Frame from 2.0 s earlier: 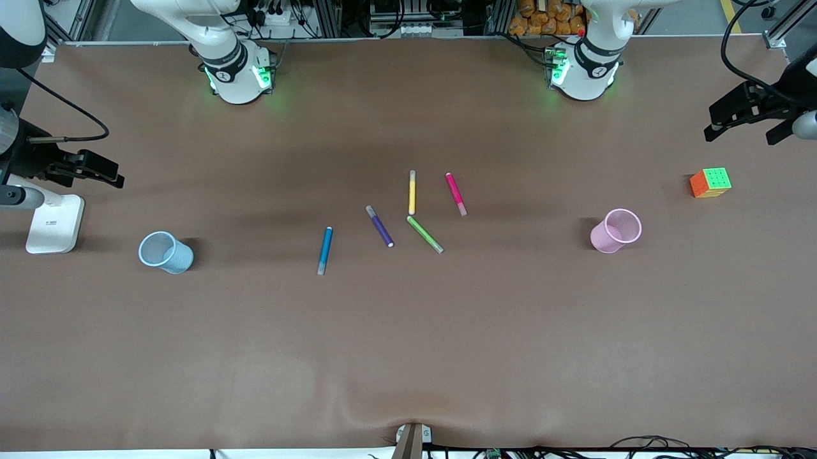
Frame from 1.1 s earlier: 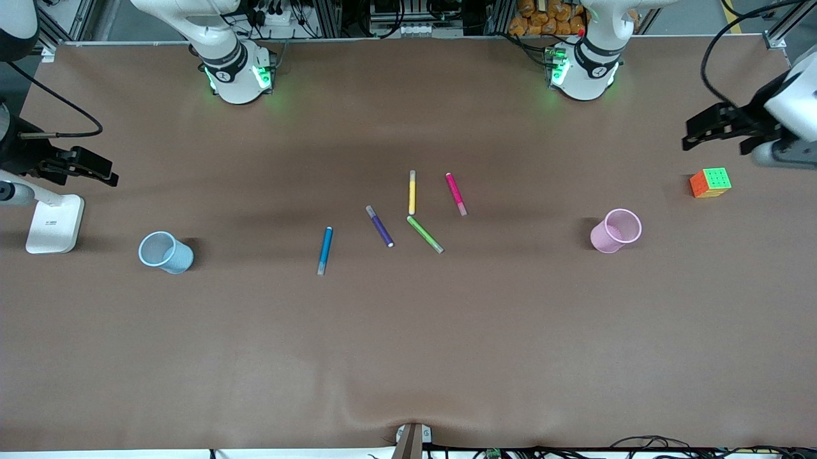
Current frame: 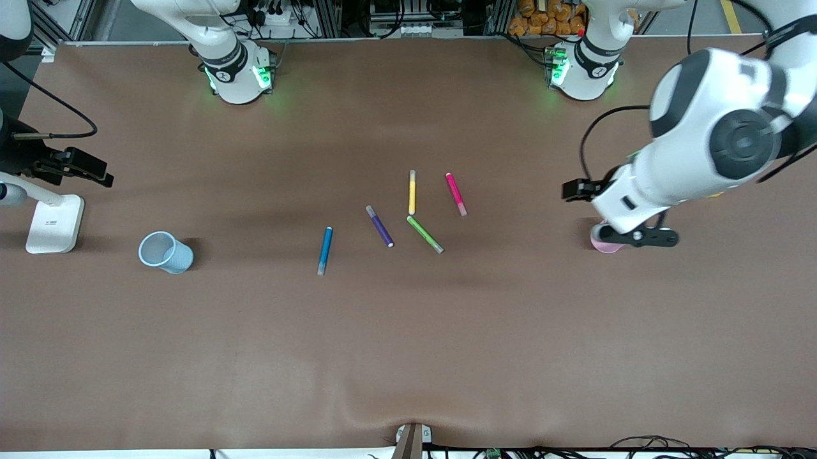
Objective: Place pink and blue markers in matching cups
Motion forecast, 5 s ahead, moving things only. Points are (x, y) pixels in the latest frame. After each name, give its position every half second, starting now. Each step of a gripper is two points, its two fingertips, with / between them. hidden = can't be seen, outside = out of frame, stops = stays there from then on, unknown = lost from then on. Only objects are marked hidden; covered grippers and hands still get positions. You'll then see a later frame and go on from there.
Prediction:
robot's left gripper: (571, 198)/(615, 201) (519, 215)/(559, 213) (487, 216)/(523, 210) (467, 221)/(499, 214) (451, 218)/(477, 212) (455, 216)/(474, 211) (454, 209)/(464, 207) (458, 211)/(463, 209) (483, 219)/(490, 218) (529, 224)/(537, 223) (575, 228)/(583, 228)
robot's right gripper: (63, 181)/(110, 182) (64, 181)/(110, 182) (64, 181)/(111, 183) (64, 181)/(111, 183) (64, 181)/(111, 183) (64, 181)/(111, 183) (64, 181)/(111, 183) (64, 181)/(111, 183) (64, 181)/(111, 183) (65, 181)/(112, 183) (90, 198)/(134, 199)

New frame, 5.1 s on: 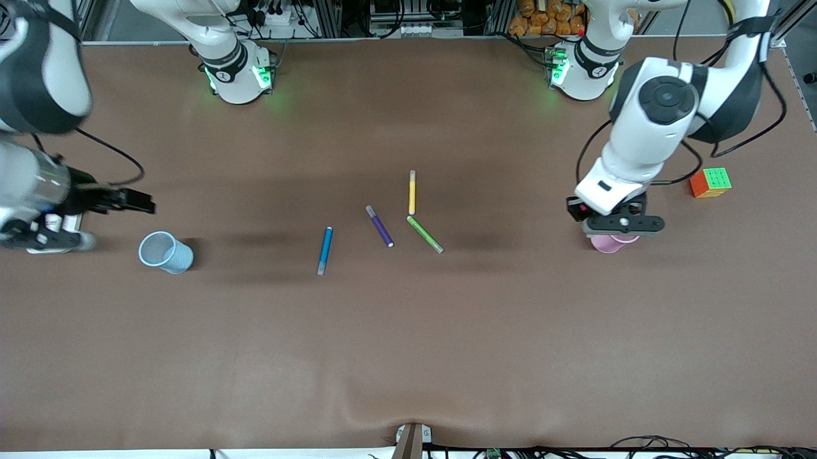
pink marker: hidden (617, 221) (630, 232) (625, 229) (621, 230) (616, 232) stops
blue marker: (325, 250) (325, 250) (325, 250) (325, 250) (325, 250) (321, 251) (310, 252) (244, 256) hidden (157, 253) (159, 246)
robot's left gripper: (588, 227)/(596, 227) (617, 236)/(624, 236) (628, 241)/(636, 243) (623, 238)/(631, 239) (623, 238)/(630, 239) (616, 236)/(647, 240) (620, 239)/(660, 245) (632, 242)/(676, 248) (639, 240)/(684, 246) (651, 226)/(700, 232) (689, 193)/(743, 196)
robot's right gripper: (109, 210)/(153, 209) (162, 240)/(203, 236) (239, 264)/(277, 262) (294, 272)/(328, 269) (303, 267)/(335, 264) (310, 267)/(329, 265) (312, 270)/(319, 269) (234, 277)/(241, 274) (191, 276)/(197, 270) (169, 260)/(171, 253) (165, 240)/(166, 233)

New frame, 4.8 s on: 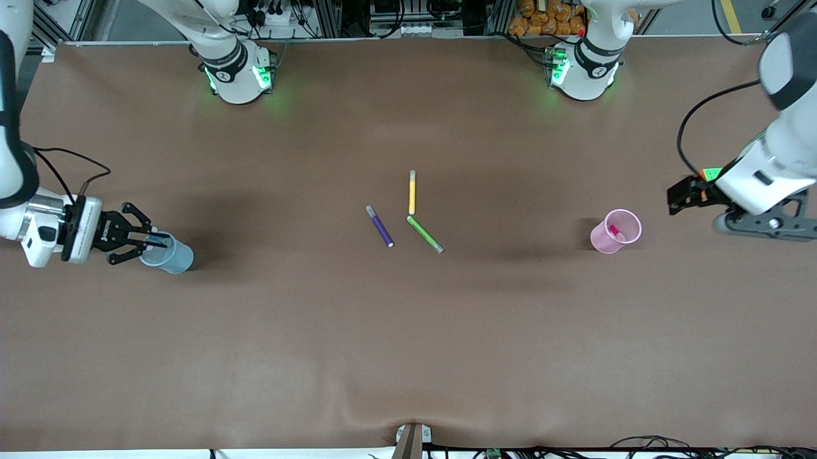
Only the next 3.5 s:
robot's left gripper: (676, 211)/(728, 215) (708, 156)/(762, 159) (729, 139)/(783, 144) (720, 139)/(772, 141) (711, 139)/(763, 142) (710, 142)/(762, 139) stops
robot's right gripper: (167, 244)/(169, 237) (168, 242)/(170, 235) (153, 259)/(162, 229) (120, 263)/(142, 229) (89, 235)/(127, 213) (69, 197)/(114, 187) (82, 170)/(128, 167) (64, 153)/(113, 152)

